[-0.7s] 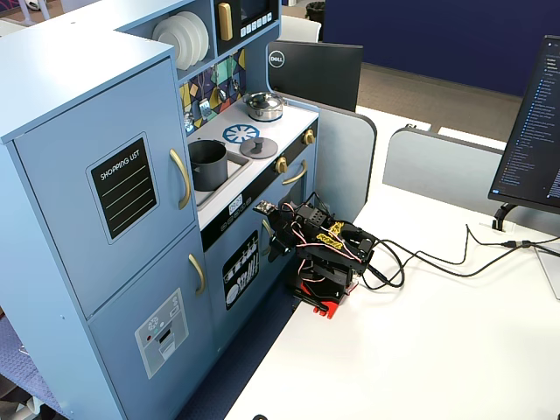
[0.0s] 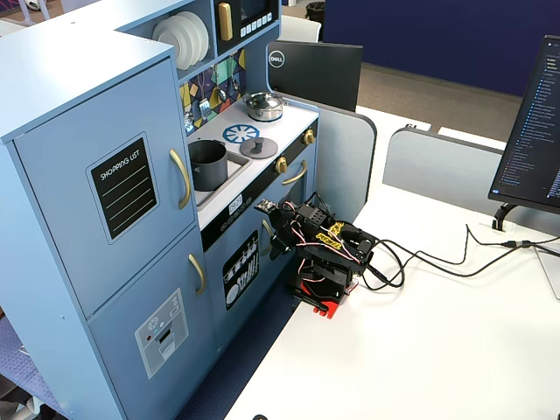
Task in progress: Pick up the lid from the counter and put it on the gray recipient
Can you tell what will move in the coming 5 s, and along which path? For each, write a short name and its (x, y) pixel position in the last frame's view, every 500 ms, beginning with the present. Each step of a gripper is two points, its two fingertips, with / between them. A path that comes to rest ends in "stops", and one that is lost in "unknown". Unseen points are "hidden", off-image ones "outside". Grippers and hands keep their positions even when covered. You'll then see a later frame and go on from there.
gray lid with knob: (259, 148) (259, 148) (259, 148) (259, 148) (259, 148) (259, 148) (259, 148) (258, 147) (257, 146) (252, 127) (230, 130)
black robot gripper: (270, 259)/(273, 258) (269, 202)/(273, 201) (267, 155)/(274, 153) (260, 149)/(280, 145) (256, 146)/(276, 143) (251, 146)/(269, 142) (249, 146)/(265, 141) (248, 144)/(261, 140) (250, 142)/(259, 140) (246, 122)/(253, 121) (224, 126)/(231, 123)

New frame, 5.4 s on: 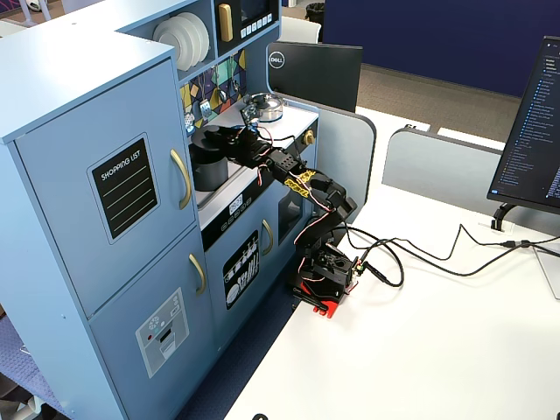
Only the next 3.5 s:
gray lid with knob: (210, 138) (207, 145) (206, 149) stops
black robot gripper: (205, 134)/(210, 130) (200, 140)/(208, 135) (206, 150)/(214, 145) (226, 166)/(231, 161) (246, 181)/(249, 177) (260, 204)/(262, 201) (266, 238)/(268, 237) (270, 259)/(272, 258)

